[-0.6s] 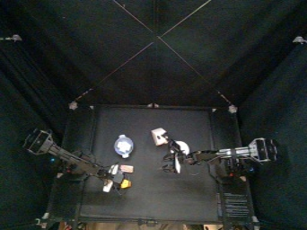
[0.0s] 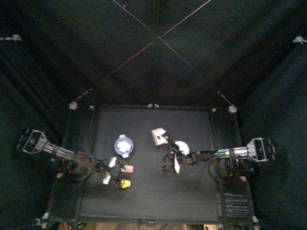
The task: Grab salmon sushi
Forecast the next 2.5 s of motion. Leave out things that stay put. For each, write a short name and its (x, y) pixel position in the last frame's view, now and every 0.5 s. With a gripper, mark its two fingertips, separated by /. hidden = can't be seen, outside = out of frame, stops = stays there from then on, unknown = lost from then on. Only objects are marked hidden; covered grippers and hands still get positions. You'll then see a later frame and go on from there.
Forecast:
left gripper: (126, 170)/(121, 185) (128, 164)/(125, 177) (128, 163)/(125, 177) (127, 163)/(125, 176) (127, 165)/(125, 172) (128, 164)/(126, 171)

